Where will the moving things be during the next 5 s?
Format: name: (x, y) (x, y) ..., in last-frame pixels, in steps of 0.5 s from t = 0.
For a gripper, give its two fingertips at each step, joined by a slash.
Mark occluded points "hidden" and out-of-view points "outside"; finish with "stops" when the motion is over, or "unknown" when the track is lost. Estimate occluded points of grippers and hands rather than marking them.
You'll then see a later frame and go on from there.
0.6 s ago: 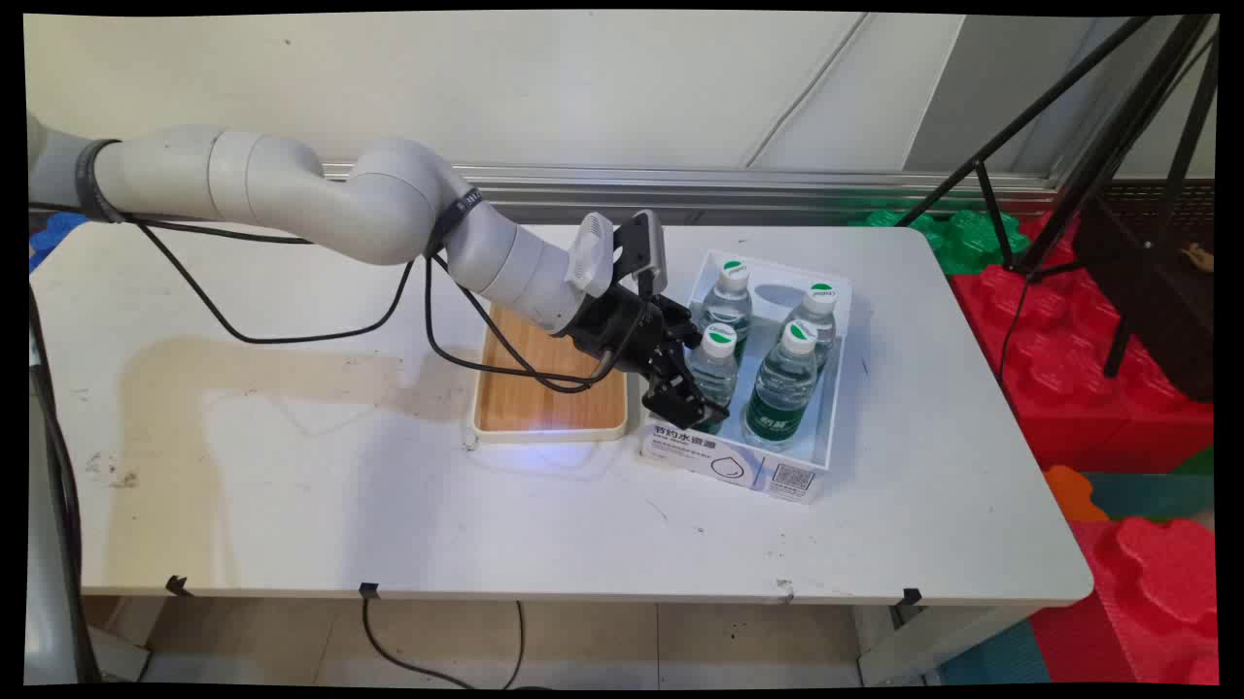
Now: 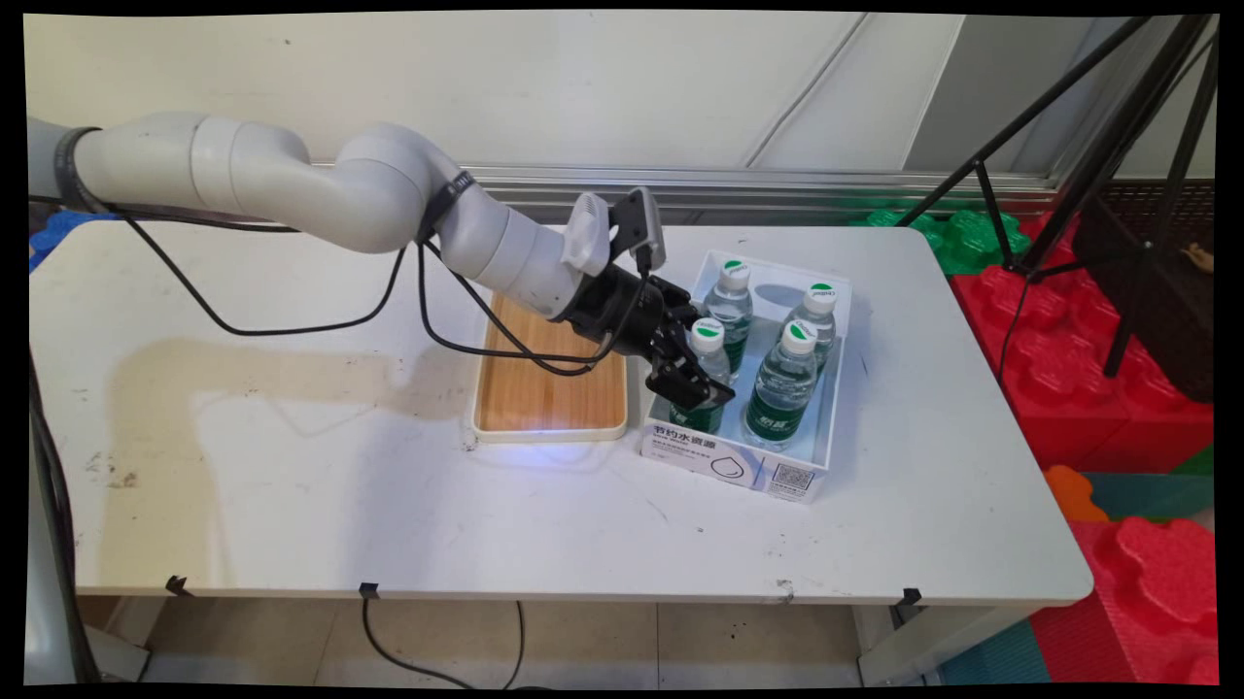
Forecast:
black robot gripper: (729, 396)/(721, 334) (706, 373)/(697, 308) (679, 349)/(669, 281) (626, 312)/(618, 244) (600, 277)/(594, 212) (619, 272)/(615, 209) (656, 291)/(652, 233) (690, 314)/(688, 259) (712, 331)/(715, 279) (721, 338)/(726, 290) (728, 325)/(732, 287)

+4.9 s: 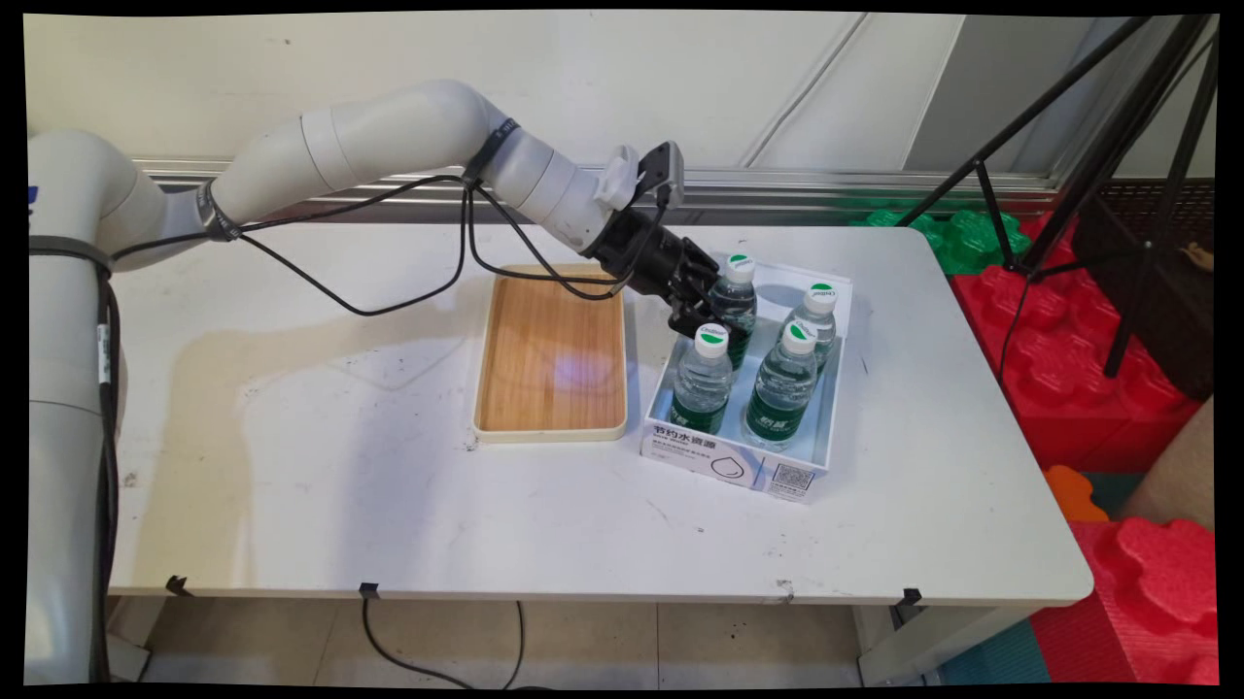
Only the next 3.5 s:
water bottle with green label: (729, 313) (720, 290) (711, 267) (693, 243) (637, 216) (588, 200) (552, 208) (545, 218)
black robot gripper: (729, 328)/(733, 291) (725, 303)/(727, 263) (722, 278)/(720, 234) (708, 253)/(704, 206) (654, 226)/(648, 179) (605, 210)/(598, 165) (566, 216)/(562, 176) (560, 224)/(556, 188)

